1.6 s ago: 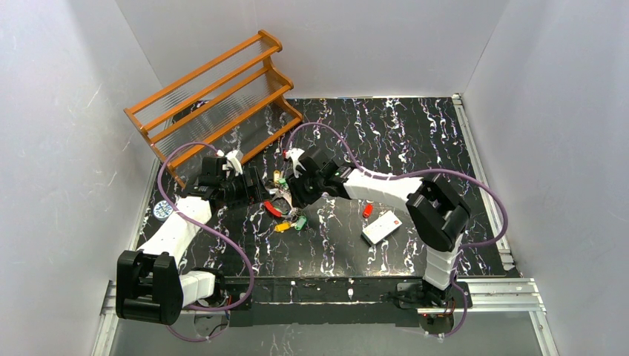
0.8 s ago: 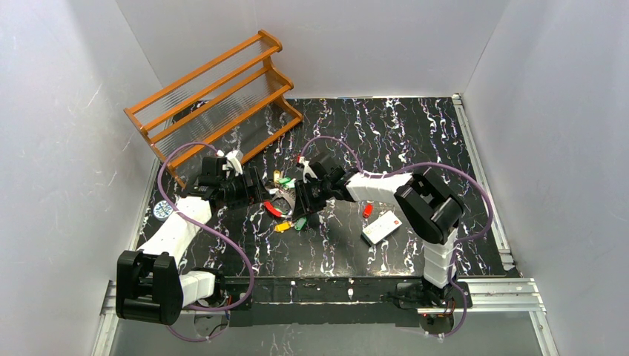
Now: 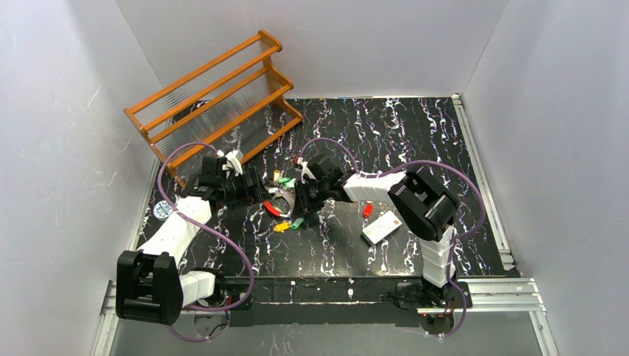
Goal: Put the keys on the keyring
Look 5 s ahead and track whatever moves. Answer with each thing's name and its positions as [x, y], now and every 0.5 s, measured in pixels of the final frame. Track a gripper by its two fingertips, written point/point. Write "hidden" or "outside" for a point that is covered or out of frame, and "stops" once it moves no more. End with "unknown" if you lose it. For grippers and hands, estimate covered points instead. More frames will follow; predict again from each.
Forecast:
keyring with coloured keys: [283, 204] [286, 199] [289, 194] [296, 202] [297, 216] [296, 220] [296, 222] stops
robot's left gripper: [250, 203]/[270, 197] [250, 201]/[270, 195] [262, 181]/[279, 181] [286, 184]/[295, 201] [291, 196]/[295, 210] [292, 201]/[295, 210] [296, 205]/[297, 210] [299, 207]/[299, 209] [296, 206]/[296, 208] [290, 211]/[290, 213] [291, 210]/[292, 212]
robot's right gripper: [293, 216]/[295, 216] [299, 208]/[299, 208] [302, 190]/[302, 190] [302, 195]/[302, 195] [301, 200]/[301, 200] [299, 206]/[299, 206] [298, 208]/[298, 208] [298, 209]/[298, 209] [301, 214]/[301, 190] [303, 208]/[309, 178] [302, 203]/[310, 175]

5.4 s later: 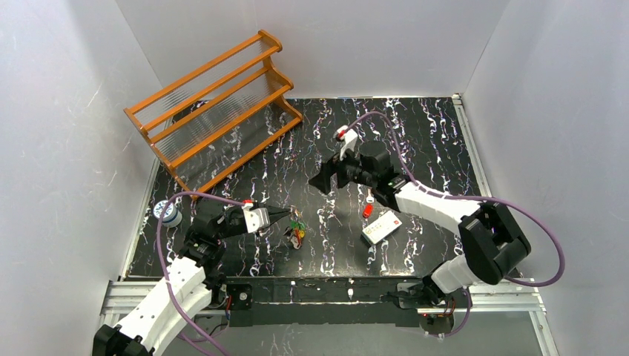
robot's right gripper: [310, 180]/[327, 168] [340, 178]/[359, 180] [368, 186]/[380, 191] [371, 197]/[379, 201] [373, 201]/[376, 203] [371, 203]/[371, 203] [370, 195]/[370, 195] [364, 188]/[366, 188] [366, 193]/[376, 195] [367, 199]/[370, 199] [369, 197]/[369, 197]

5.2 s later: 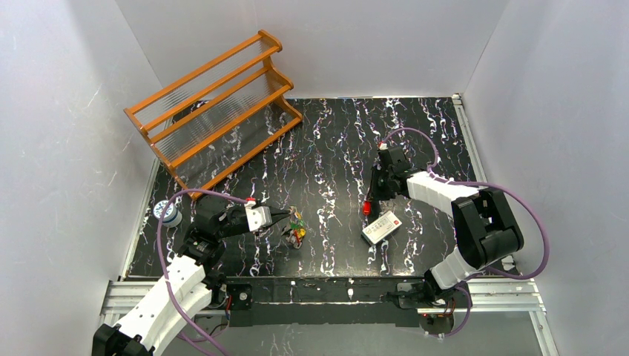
key with red tag: [367, 207] [367, 207] [361, 196] [342, 197] [322, 203] [308, 214] [301, 220] stops
robot's right gripper: [368, 197]/[369, 198] [369, 199]/[369, 199] [365, 191]/[365, 191] [340, 190]/[340, 190] [321, 195]/[321, 195] [305, 209]/[305, 209] [298, 214]/[298, 214] [296, 214]/[296, 214] [297, 212]/[297, 212] [297, 212]/[297, 212] [301, 216]/[305, 198]

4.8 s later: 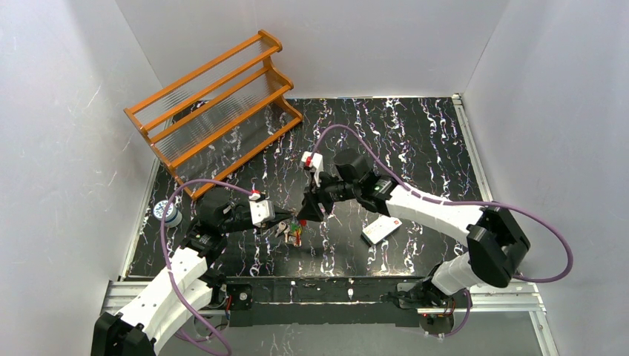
robot's right gripper: [296, 217]/[301, 204] [303, 220]/[305, 199] [298, 219]/[297, 210] [296, 219]/[296, 215] [296, 214]/[296, 214] [298, 205]/[298, 205] [297, 215]/[297, 215] [296, 216]/[296, 216] [295, 216]/[295, 216] [294, 218]/[295, 203] [302, 211]/[303, 196]

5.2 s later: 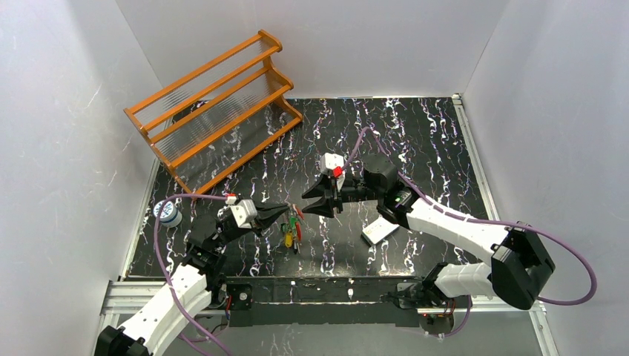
robot's left gripper: [289, 204]/[289, 206] [290, 204]/[290, 206] [291, 205]/[291, 207] [290, 197]/[295, 211] [290, 198]/[294, 210] [295, 208]/[296, 216] [295, 208]/[297, 216] [297, 210]/[297, 213] [298, 211]/[298, 213] [295, 207]/[296, 208] [293, 199]/[294, 200]
robot's right gripper: [301, 210]/[301, 197] [294, 211]/[293, 201] [291, 206]/[291, 206] [295, 204]/[295, 204] [301, 203]/[301, 203] [298, 205]/[298, 205] [296, 210]/[296, 210] [296, 211]/[296, 211] [297, 211]/[297, 211] [293, 207]/[298, 189] [301, 206]/[303, 192]

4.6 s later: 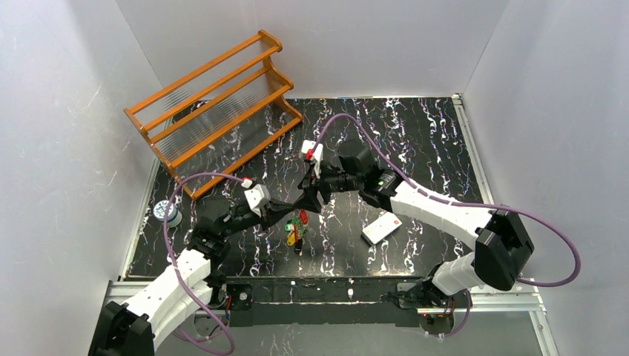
key with red tag: [304, 216] [305, 212] [306, 215] [307, 215] [311, 214] [307, 218] [307, 218] [307, 218] [304, 222] [300, 214] [296, 206]
robot's left gripper: [294, 205]/[295, 207] [293, 199]/[294, 200] [295, 201]/[296, 203] [295, 201]/[297, 204] [292, 189]/[297, 203] [288, 207]/[291, 218] [292, 206]/[294, 215] [295, 206]/[296, 211] [294, 206]/[295, 208] [290, 203]/[291, 205] [289, 195]/[289, 197]
robot's right gripper: [292, 205]/[298, 187] [300, 206]/[301, 192] [297, 207]/[297, 201] [296, 202]/[296, 202] [300, 204]/[300, 204] [296, 209]/[296, 209] [296, 210]/[296, 210] [296, 210]/[296, 210] [295, 209]/[295, 209] [295, 205]/[300, 184] [295, 193]/[300, 182]

